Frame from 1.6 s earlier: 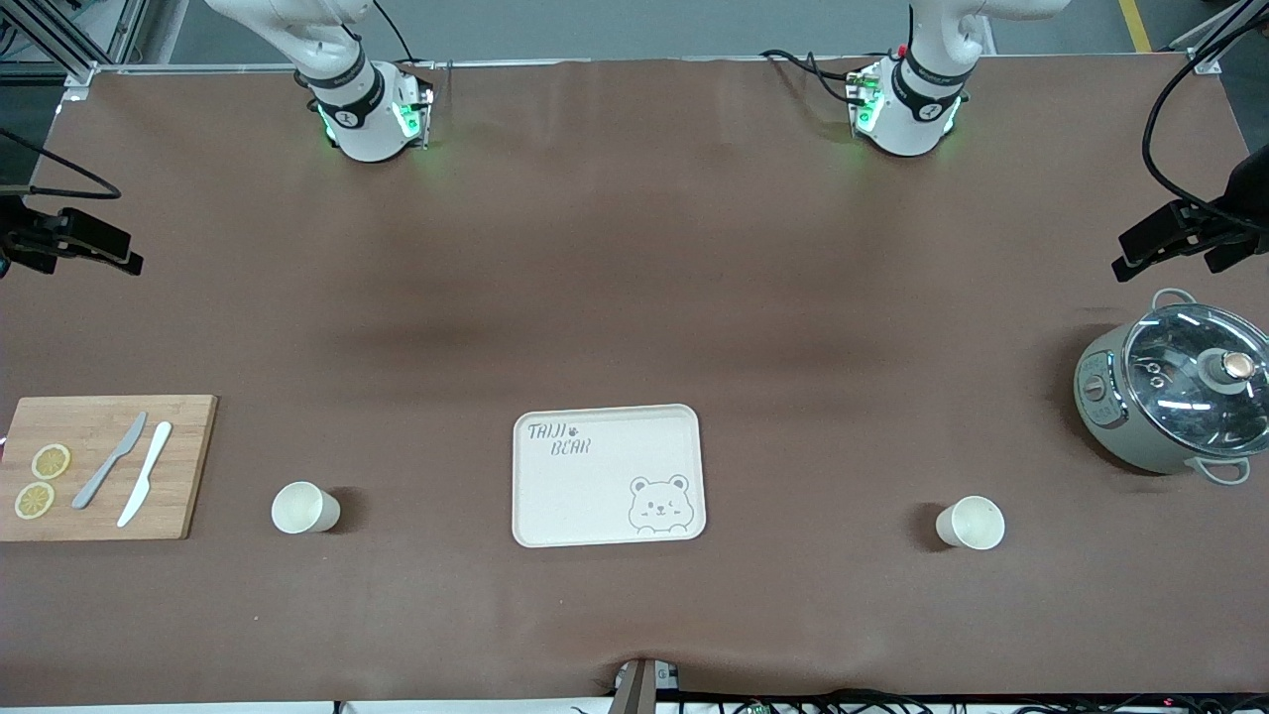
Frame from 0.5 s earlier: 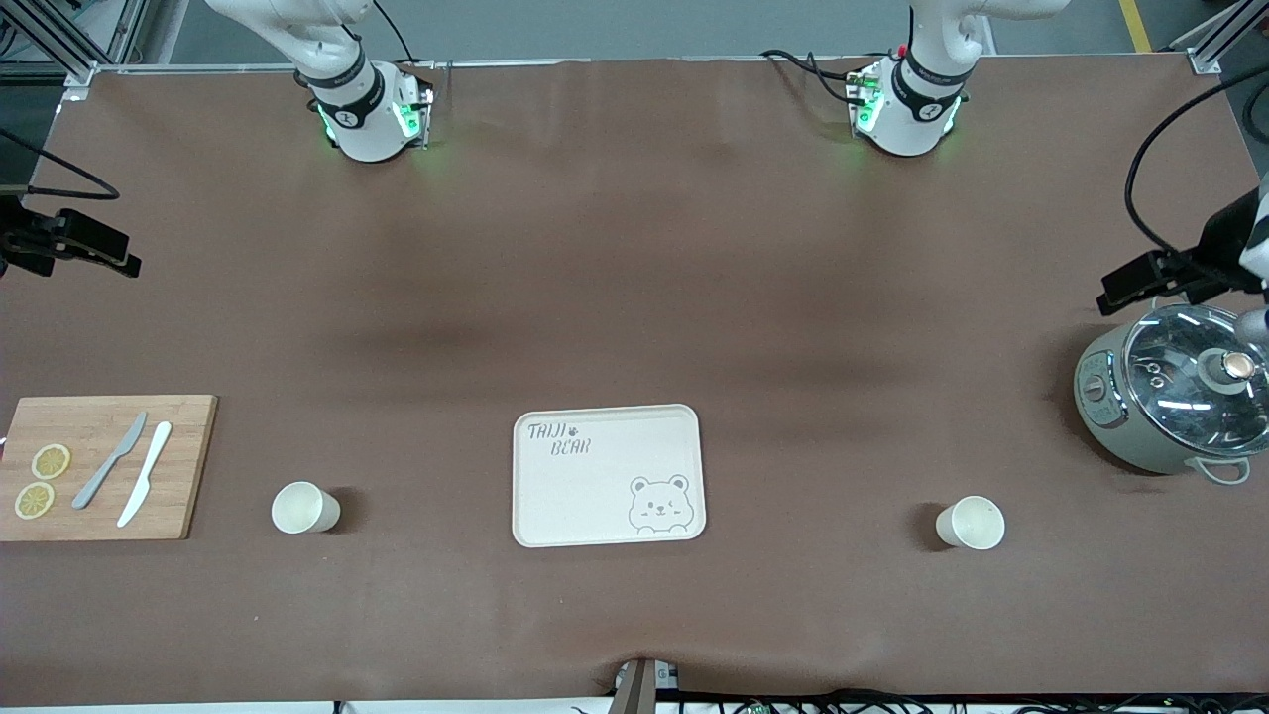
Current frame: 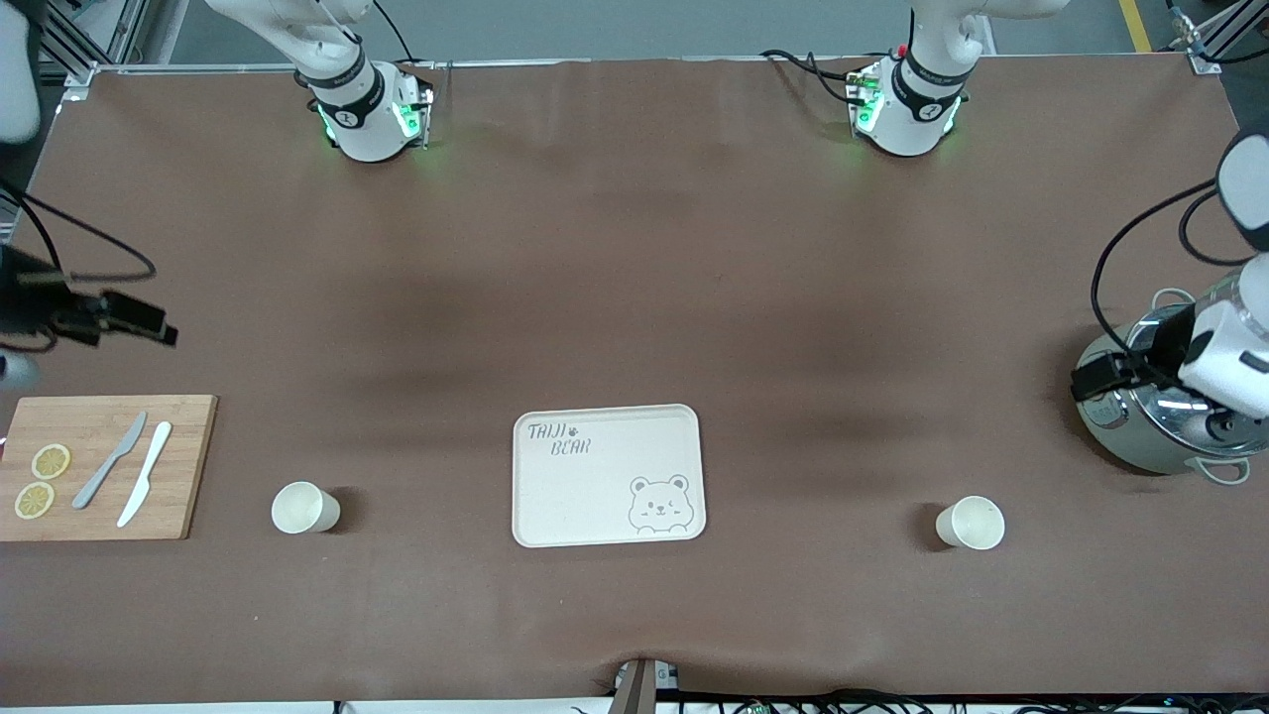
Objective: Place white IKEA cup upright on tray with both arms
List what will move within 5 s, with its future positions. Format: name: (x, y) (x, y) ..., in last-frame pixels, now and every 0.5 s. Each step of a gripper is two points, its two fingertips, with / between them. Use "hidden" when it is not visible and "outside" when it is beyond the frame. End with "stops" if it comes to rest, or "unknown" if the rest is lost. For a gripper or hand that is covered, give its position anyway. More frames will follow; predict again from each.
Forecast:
white cup: (970, 524) (970, 524) (970, 524) (970, 524) (970, 524) (969, 525) (967, 531) (953, 534) (897, 526) (830, 509) (779, 489)
robot's left gripper: (1078, 392)/(1153, 381) (1056, 467)/(1125, 456) (1020, 506)/(1084, 496) (992, 522)/(1051, 512) (977, 529)/(1031, 517) (975, 531)/(1010, 520) (988, 528)/(991, 527) (983, 534)/(985, 533) (916, 520)/(918, 519) (846, 499)/(847, 498) (792, 476)/(794, 475)
robot's right gripper: (99, 331)/(170, 330) (167, 446)/(228, 447) (215, 477)/(271, 478) (228, 503)/(283, 504) (234, 513)/(287, 514) (246, 513)/(298, 514) (255, 513)/(306, 514) (275, 514)/(296, 514) (286, 515)/(288, 515) (291, 513)/(293, 513) (316, 506)/(318, 507)

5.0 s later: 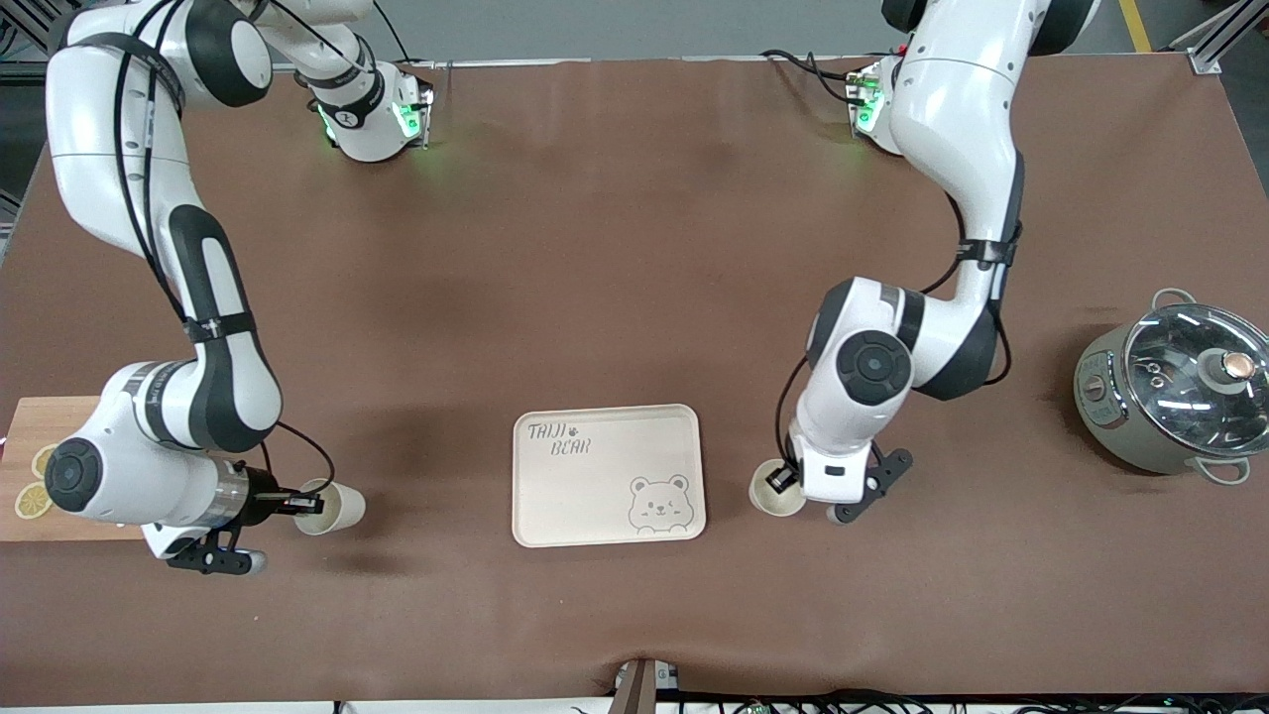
white cup: (329, 508) (417, 490) (498, 474) (540, 465) (544, 468) (557, 468) stops
white cup: (777, 488) (731, 472) (689, 458) (674, 454) stops
robot's left gripper: (790, 476)/(791, 474) (740, 455)/(741, 454) (695, 442)/(697, 441) (686, 442)/(687, 440) (677, 451)/(692, 436) (676, 469)/(716, 430) (737, 466)/(783, 427) (808, 445)/(864, 413) (888, 413)/(952, 391) (958, 377)/(1025, 366) (1025, 340)/(1095, 336)
robot's right gripper: (318, 506)/(320, 507) (407, 491)/(409, 491) (502, 463)/(503, 464) (534, 462)/(536, 463) (531, 468)/(533, 469) (544, 467)/(546, 468) (552, 466)/(555, 467) (528, 461)/(566, 478) (489, 431)/(543, 454) (380, 288)/(450, 310) (158, 201)/(238, 213)

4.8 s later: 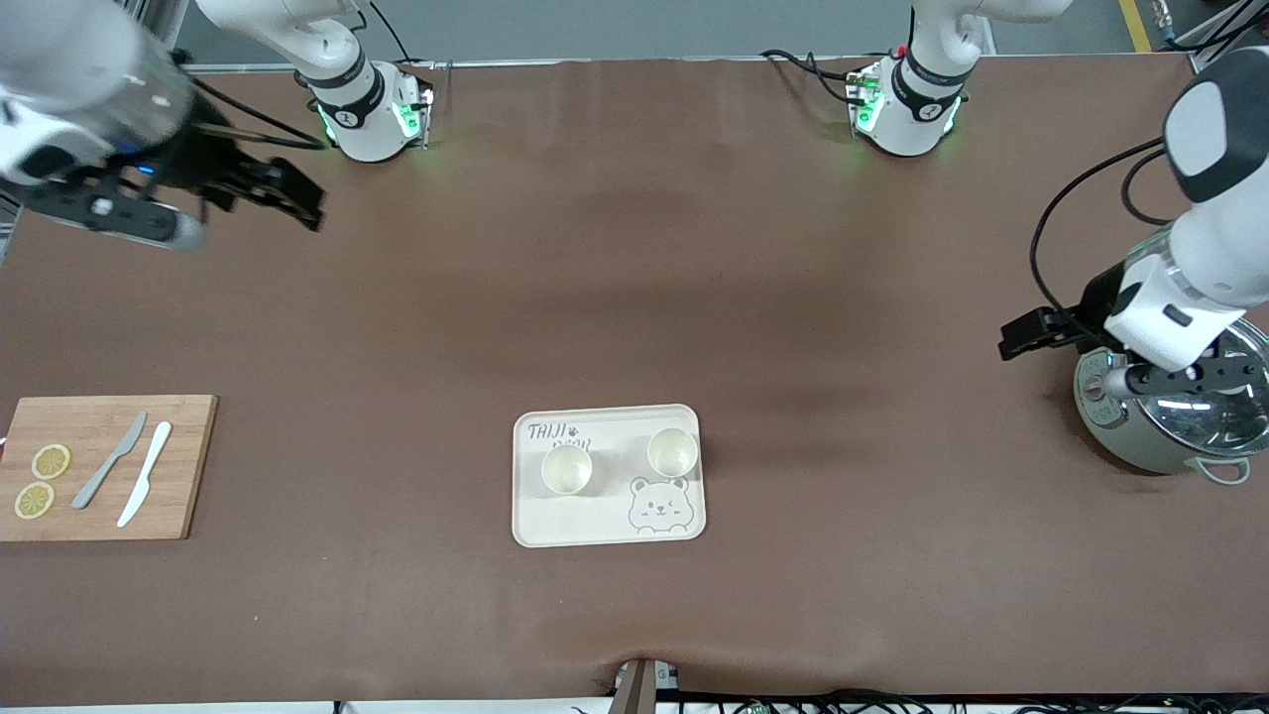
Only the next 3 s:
robot's left gripper: (1004, 353)/(1074, 347) (1062, 317)/(1136, 314) (1107, 304)/(1190, 300) (1157, 276)/(1243, 268) stops
robot's right gripper: (242, 207)/(321, 223) (32, 213)/(113, 218) (8, 224)/(91, 228) (13, 229)/(96, 233) (23, 233)/(104, 237) stops

